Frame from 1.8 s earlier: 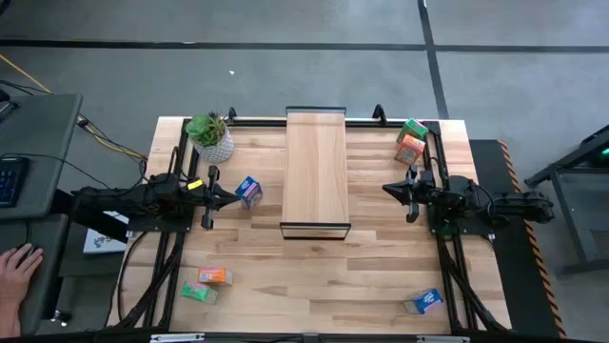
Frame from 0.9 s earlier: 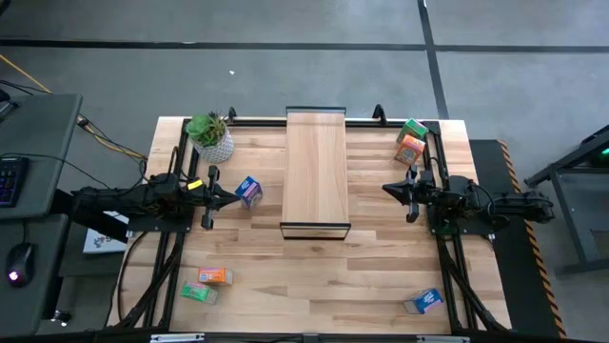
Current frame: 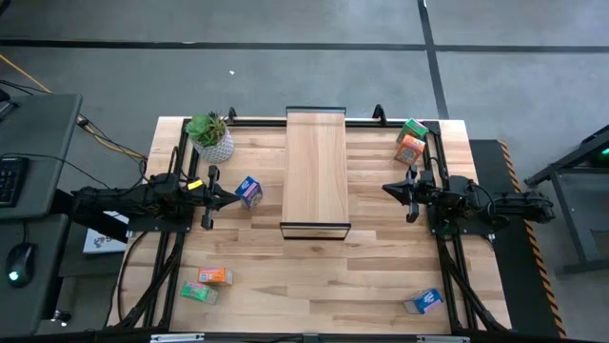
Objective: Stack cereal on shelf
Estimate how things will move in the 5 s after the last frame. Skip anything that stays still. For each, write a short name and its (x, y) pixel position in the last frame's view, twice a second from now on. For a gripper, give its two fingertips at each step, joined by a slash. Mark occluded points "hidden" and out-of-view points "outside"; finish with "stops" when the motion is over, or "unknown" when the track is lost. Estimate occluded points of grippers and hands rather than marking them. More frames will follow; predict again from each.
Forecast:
robot's right gripper: (382, 187)/(382, 187) (382, 187)/(382, 187) (382, 187)/(382, 187) (382, 187)/(382, 187) (382, 187)/(382, 187) (382, 187)/(382, 187) (409, 153)/(409, 153) (405, 130)/(405, 130) (408, 145)/(422, 139) (406, 149)/(421, 140) (405, 149)/(418, 139)

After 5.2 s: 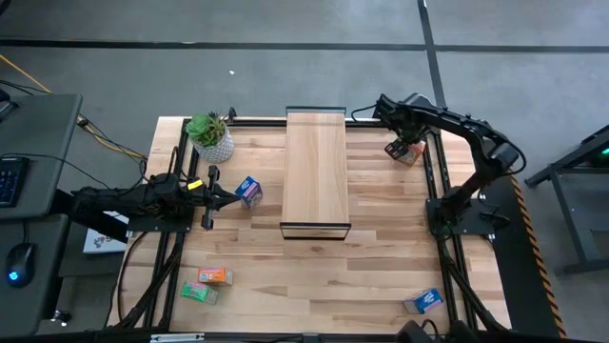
orange cereal box: (410, 150) (411, 150) (395, 142) (352, 118) (338, 122) (338, 122) (331, 118) stops
robot's right gripper: (405, 151)/(417, 140) (406, 152)/(413, 145) (394, 137)/(399, 135) (353, 118)/(358, 116) (340, 122)/(345, 120) (340, 120)/(346, 118) (329, 113)/(341, 109) (329, 101)/(340, 95) (332, 87)/(341, 78) (357, 96)/(361, 93) (349, 113)/(349, 113)

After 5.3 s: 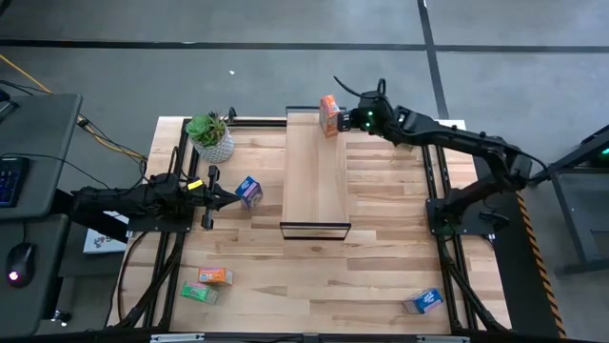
robot's left gripper: (240, 199)/(240, 199) (240, 199)/(240, 199) (240, 199)/(240, 199) (240, 199)/(240, 199) (240, 199)/(240, 199) (240, 199)/(240, 199) (240, 199)/(240, 199) (240, 199)/(240, 199) (240, 199)/(240, 199) (230, 187)/(230, 187) (221, 161)/(216, 169)
robot's right gripper: (347, 114)/(347, 114) (339, 123)/(339, 123) (335, 130)/(335, 130) (348, 116)/(348, 116) (342, 114)/(342, 114) (341, 110)/(341, 110) (338, 114)/(338, 114) (338, 108)/(338, 108) (336, 107)/(336, 107) (349, 98)/(349, 98) (354, 96)/(354, 96)

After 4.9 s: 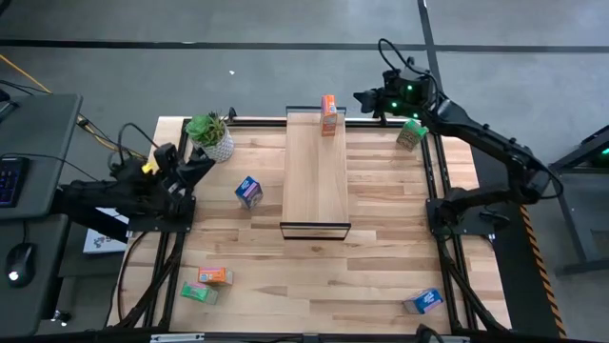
orange cereal box: (215, 276) (215, 276) (215, 276) (215, 276) (215, 276) (215, 276) (221, 265) (250, 206) (279, 148) (299, 112) (303, 113)
robot's left gripper: (216, 162)/(213, 166) (248, 158)/(241, 174) (238, 236)/(234, 253) (224, 271)/(219, 290) (217, 265)/(214, 284) (214, 260)/(212, 279) (214, 260)/(213, 273) (230, 198)/(230, 211) (275, 117)/(279, 128) (290, 105)/(294, 115) (296, 107)/(300, 116)
robot's right gripper: (354, 95)/(354, 95) (354, 98)/(354, 98) (355, 103)/(355, 103) (358, 106)/(358, 106) stops

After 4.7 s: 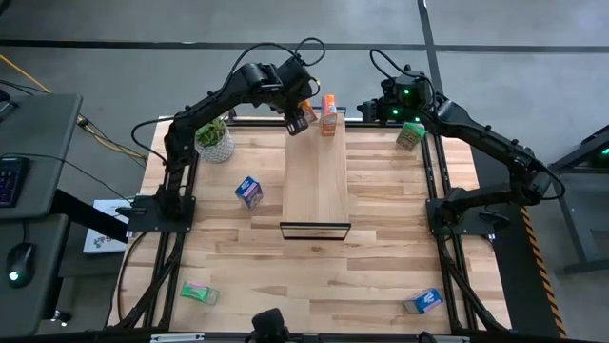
robot's left gripper: (294, 105)/(298, 114) (297, 108)/(301, 117) (298, 103)/(303, 116) (296, 95)/(303, 109) (284, 78)/(287, 82) (279, 99)/(279, 99) (285, 108)/(285, 108) (288, 116)/(288, 116) (293, 123)/(293, 123) stops
robot's right gripper: (357, 108)/(357, 108) (357, 108)/(357, 108) (357, 108)/(357, 108) (357, 108)/(357, 108) (357, 108)/(357, 108) (357, 108)/(357, 108) (356, 109)/(356, 109) (356, 109)/(356, 109) (359, 118)/(359, 118) (353, 119)/(353, 119) (337, 120)/(337, 120)

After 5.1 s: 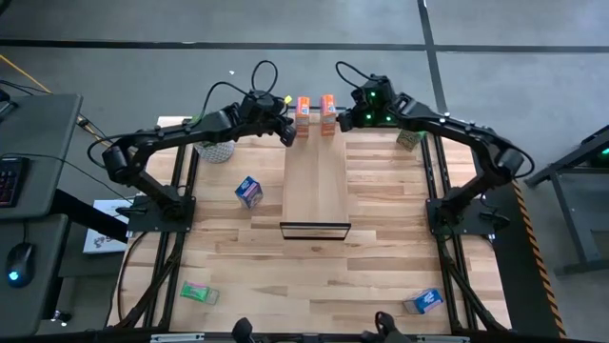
robot's left gripper: (292, 120)/(292, 120) (296, 125)/(296, 125) (298, 125)/(298, 125) (299, 124)/(299, 124) (298, 121)/(298, 121) (301, 119)/(301, 119) (300, 119)/(300, 119) (300, 119)/(300, 119) (290, 115)/(290, 115) (266, 129)/(266, 129) (248, 150)/(253, 157)
robot's right gripper: (335, 120)/(335, 120) (333, 122)/(333, 122) (329, 123)/(329, 123) (332, 115)/(332, 115) (328, 116)/(328, 116) (328, 116)/(328, 116) (328, 116)/(328, 116) (328, 116)/(328, 116) (335, 117)/(335, 117) (375, 122)/(375, 122) (384, 121)/(384, 121)

